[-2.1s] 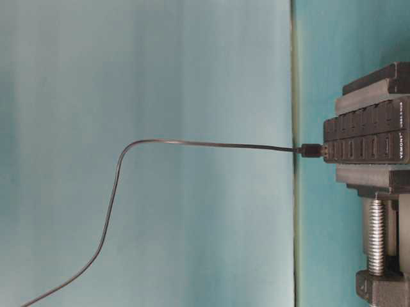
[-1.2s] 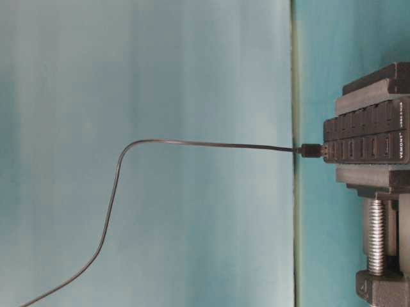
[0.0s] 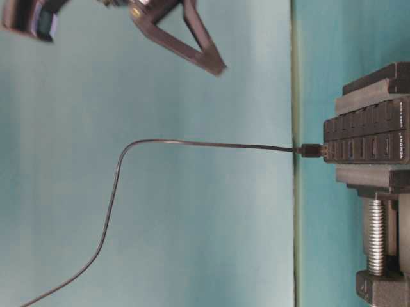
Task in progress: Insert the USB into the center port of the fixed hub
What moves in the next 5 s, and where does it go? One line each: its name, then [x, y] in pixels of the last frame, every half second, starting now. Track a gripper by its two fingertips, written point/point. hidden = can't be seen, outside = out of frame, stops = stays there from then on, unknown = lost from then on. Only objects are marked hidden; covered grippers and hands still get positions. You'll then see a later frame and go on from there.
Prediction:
black robot gripper: [222, 72]/[220, 70] [267, 98]/[265, 97] [278, 113]/[276, 112] [289, 128]/[286, 127] [297, 137]/[292, 136] [303, 138]/[292, 137] [308, 140]/[291, 137] [311, 149]/[295, 145] [315, 153]/[301, 149] [305, 157]/[301, 153] [304, 156]/[302, 153]

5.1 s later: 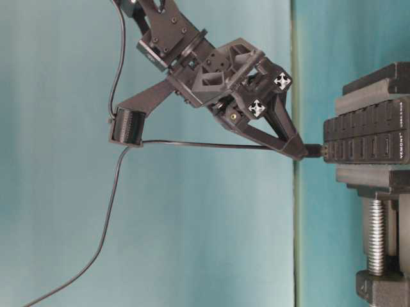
black USB plug with cable: [313, 150] [301, 150] [285, 150] [275, 152] [269, 156] [281, 156] [315, 153] [325, 152] [331, 150] [333, 150] [336, 149]
black robot gripper: [304, 156]/[302, 153] [291, 157]/[290, 153] [276, 156]/[275, 153] [264, 158]/[264, 155] [257, 163]/[258, 160] [268, 163]/[268, 160] [301, 161]/[302, 158] [312, 159]/[313, 156] [319, 158]/[320, 155] [321, 158]/[322, 155] [325, 155]/[325, 152]

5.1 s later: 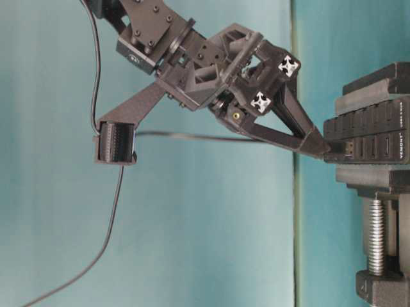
black robot gripper: [325, 154]/[326, 152] [327, 160]/[328, 157] [330, 159]/[331, 156] [333, 157]/[333, 155] [334, 158]/[334, 155] [336, 157]/[334, 154] [346, 154]/[334, 150] [356, 150]/[333, 147] [350, 141]/[322, 139] [318, 123]/[293, 123] [286, 106]/[265, 108]

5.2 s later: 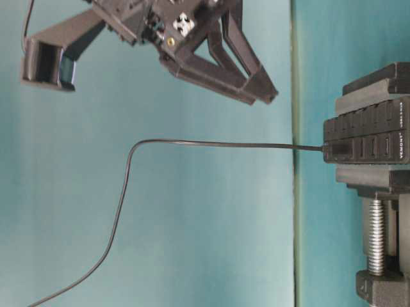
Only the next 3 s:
black robot gripper: [273, 98]/[252, 101] [262, 79]/[245, 85] [262, 77]/[245, 84] [262, 76]/[245, 83] [262, 76]/[245, 83] [263, 75]/[246, 83] [269, 74]/[252, 81]

